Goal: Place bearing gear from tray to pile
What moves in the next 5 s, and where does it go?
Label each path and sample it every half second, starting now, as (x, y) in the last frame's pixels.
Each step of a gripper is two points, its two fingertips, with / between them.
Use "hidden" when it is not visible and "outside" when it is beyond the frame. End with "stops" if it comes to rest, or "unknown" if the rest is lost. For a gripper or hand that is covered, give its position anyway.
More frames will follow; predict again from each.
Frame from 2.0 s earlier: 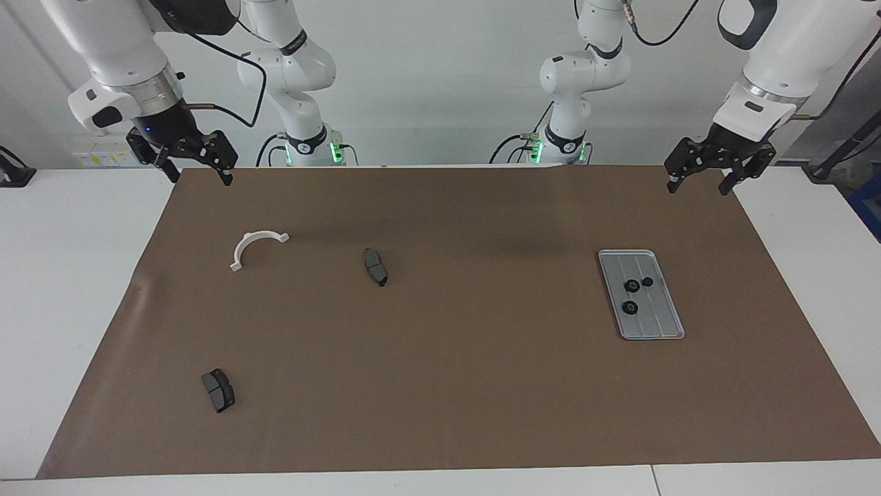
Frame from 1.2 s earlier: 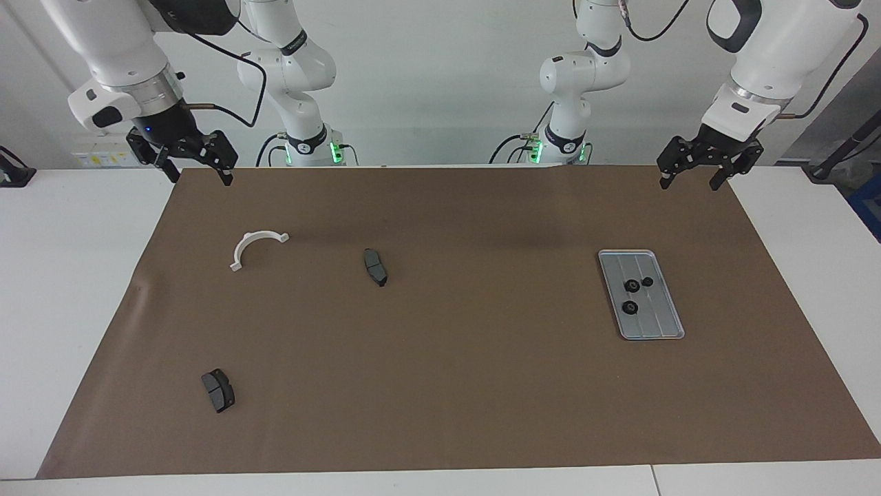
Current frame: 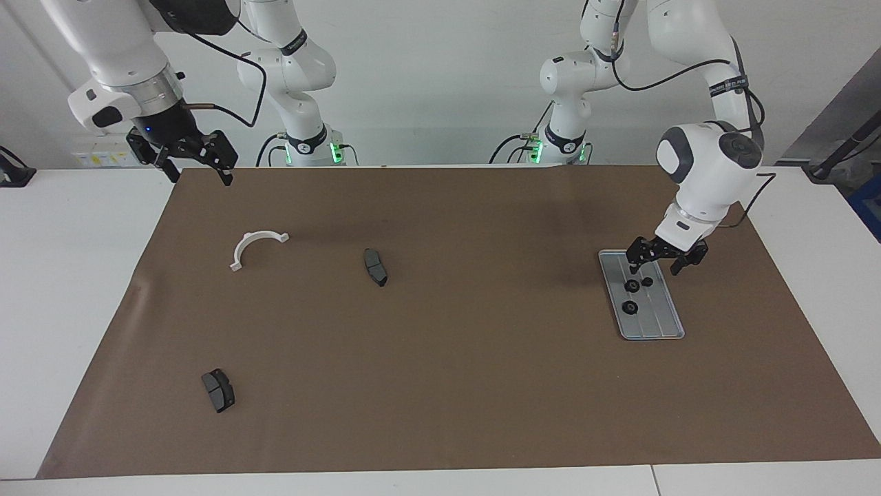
black bearing gear: (632, 285) (632, 285) (632, 285) (632, 285) (632, 285) (632, 285) (632, 285) (631, 287) (615, 290) (546, 280) (491, 271)
robot's left gripper: (636, 271)/(674, 271) (620, 281)/(656, 283) (620, 284)/(650, 285) (620, 282)/(646, 283) (620, 283)/(644, 283) (621, 287)/(642, 286) (626, 287)/(642, 287) (630, 288)/(643, 287) (611, 293)/(623, 291) (542, 287)/(554, 283) (486, 275)/(497, 269)

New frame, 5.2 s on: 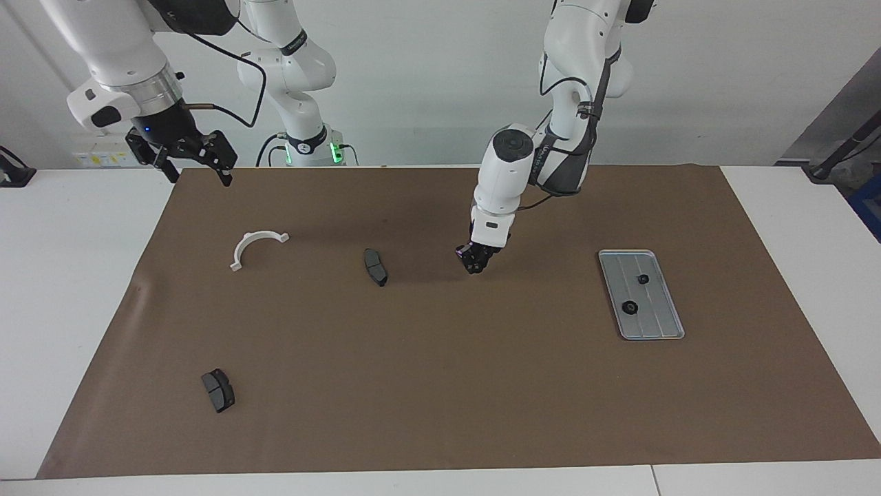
black bearing gear: (472, 267) (467, 274) (469, 273) (469, 273) (469, 273) (469, 273) (469, 273) (469, 273) (468, 273) (457, 277) (389, 283)
small black bearing gear: (643, 278) (643, 278) (643, 278) (643, 278) (643, 278) (643, 278) (643, 278) (643, 278) (643, 278) (637, 278) (585, 273)
robot's left gripper: (470, 272)/(481, 267) (457, 272)/(481, 259) (525, 284)/(549, 272) (600, 279)/(629, 276) (638, 272)/(664, 274) (642, 275)/(664, 276) (638, 277)/(658, 278) (639, 277)/(653, 278) (643, 278)/(648, 279) (641, 279)/(647, 279) (596, 276)/(601, 275)
robot's right gripper: (176, 179)/(225, 182) (170, 181)/(219, 185) (194, 193)/(243, 194) (297, 228)/(343, 225) (405, 258)/(447, 257) (453, 262)/(490, 262) (454, 269)/(488, 269) (456, 275)/(483, 275) (461, 277)/(476, 277) (455, 281)/(469, 282) (390, 277)/(405, 278)

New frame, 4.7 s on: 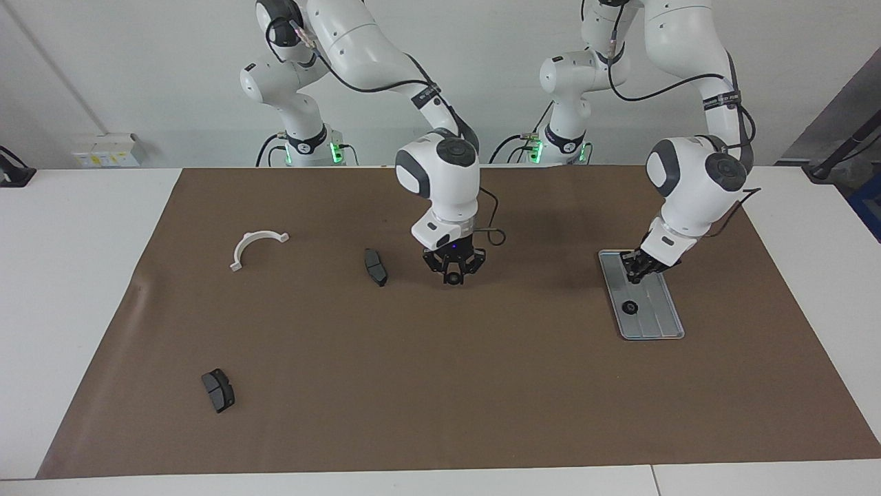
black bearing gear: (453, 278) (361, 285) (290, 300) (270, 315) (274, 319) stops
small black bearing gear: (635, 278) (563, 271) (505, 263) (469, 269) (458, 279) stops
robot's left gripper: (632, 278)/(637, 278) (569, 274)/(574, 272) (496, 266)/(500, 263) (463, 273)/(466, 270) (451, 280)/(457, 275) (444, 283)/(456, 273) (519, 287)/(532, 275) (583, 287)/(601, 280) (622, 288)/(639, 283) (639, 298)/(654, 292) (635, 312)/(648, 304)
robot's right gripper: (444, 282)/(458, 283) (354, 280)/(370, 281) (274, 303)/(290, 303) (262, 316)/(277, 316) (267, 323)/(282, 323) (254, 320)/(288, 320) (270, 298)/(312, 297) (343, 284)/(386, 282) (414, 278)/(454, 275) (444, 285)/(476, 283) (450, 285)/(471, 283)

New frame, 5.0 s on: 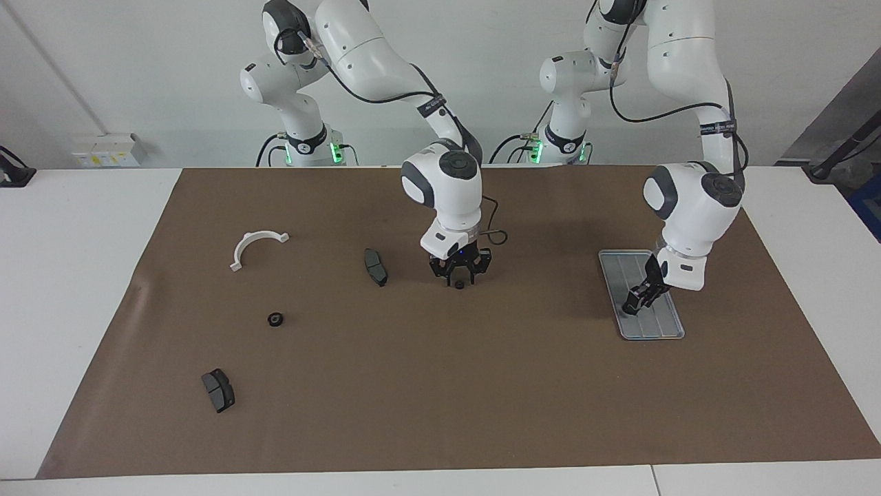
small black bearing gear: (460, 285) (460, 285) (456, 284) (397, 278) (328, 285) (297, 283) (286, 281) stops
black bearing gear: (629, 307) (629, 308) (628, 310) (627, 310) (611, 307) (541, 298) (469, 276) (456, 284) (454, 292) stops
robot's left gripper: (635, 312)/(648, 305) (635, 316)/(647, 308) (631, 318)/(642, 310) (632, 316)/(639, 311) (623, 314)/(631, 308) (544, 307)/(550, 299) (471, 284)/(478, 278) (446, 285)/(457, 277) (457, 298)/(474, 283) (551, 310)/(570, 287) (616, 275)/(649, 263)
robot's right gripper: (450, 285)/(471, 283) (453, 285)/(466, 284) (453, 284)/(462, 283) (396, 277)/(407, 278) (320, 286)/(331, 285) (293, 281)/(303, 280) (276, 280)/(289, 278) (260, 283)/(300, 278) (283, 282)/(326, 280) (359, 284)/(401, 283) (426, 289)/(465, 287)

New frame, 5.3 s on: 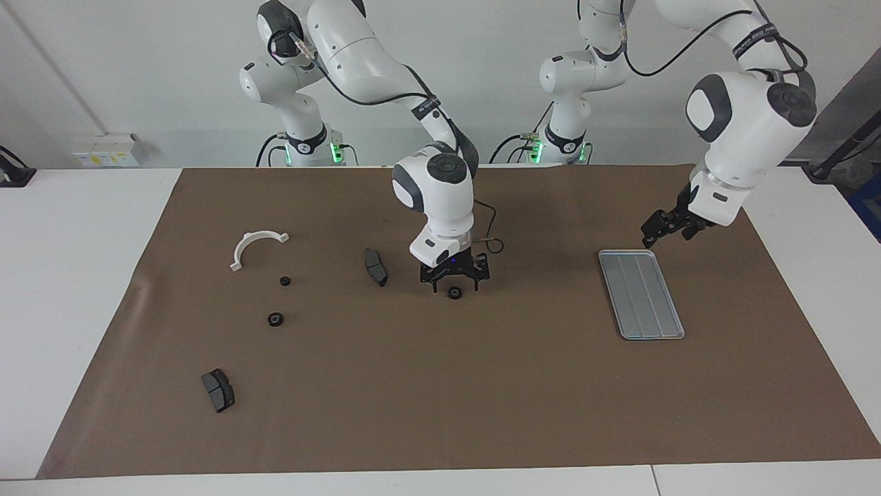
black bearing gear: (454, 292) (454, 292) (454, 292) (454, 292) (445, 294) (394, 299) (325, 308) (306, 313) stops
robot's left gripper: (649, 245)/(685, 237) (678, 185)/(719, 180) (672, 187)/(716, 184) (667, 214)/(712, 212) stops
robot's right gripper: (437, 291)/(474, 290) (444, 293)/(470, 292) (444, 297)/(469, 295) (447, 297)/(463, 296) (447, 298)/(460, 298) (388, 299)/(403, 300) (309, 315)/(325, 315) (298, 315)/(312, 315) (293, 314)/(317, 314) (279, 311)/(319, 311) (230, 277)/(275, 281)

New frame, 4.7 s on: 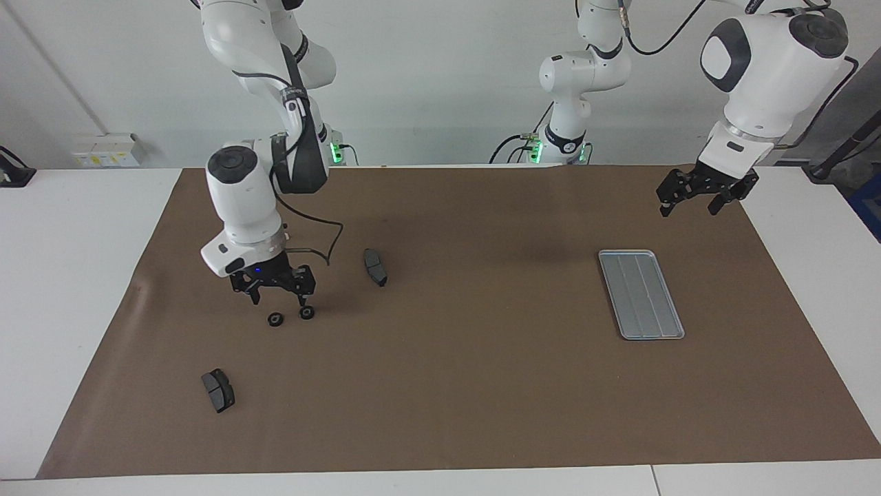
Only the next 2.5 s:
robot's right gripper: (257, 301)/(300, 303) (216, 248)/(263, 253) (185, 192)/(235, 196) (157, 178)/(208, 181) (162, 176)/(213, 179) (165, 176)/(215, 179)

